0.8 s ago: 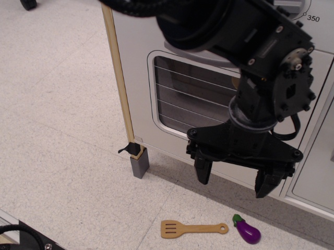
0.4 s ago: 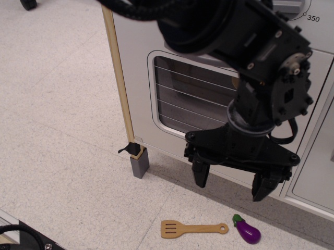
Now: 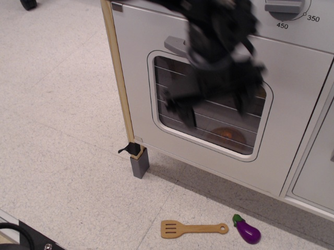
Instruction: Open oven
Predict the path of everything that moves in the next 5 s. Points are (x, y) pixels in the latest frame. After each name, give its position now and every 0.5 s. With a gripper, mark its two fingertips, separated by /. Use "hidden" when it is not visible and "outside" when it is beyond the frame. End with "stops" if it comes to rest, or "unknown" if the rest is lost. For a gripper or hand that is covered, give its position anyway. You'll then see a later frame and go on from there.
white oven door with window and gray handle: (216, 101) (216, 101) (216, 101) (215, 106) (203, 121) (198, 127) (200, 124) (190, 129) (172, 139) (130, 143) (93, 148)
black two-finger gripper: (192, 128)/(242, 115) (180, 79)/(211, 47) (180, 81)/(202, 50) (177, 90)/(196, 56) (157, 106)/(184, 73) (169, 105)/(201, 74) (204, 93)/(239, 63) (196, 104)/(235, 75) (158, 130)/(204, 102) (94, 130)/(141, 109) (51, 116)/(99, 99)

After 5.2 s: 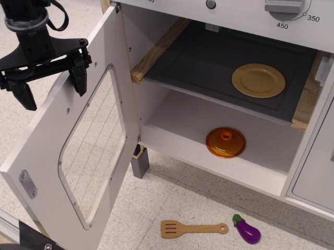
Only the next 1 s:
black two-finger gripper: (33, 110)/(82, 95) (83, 94)/(135, 78) (103, 125)/(155, 115)

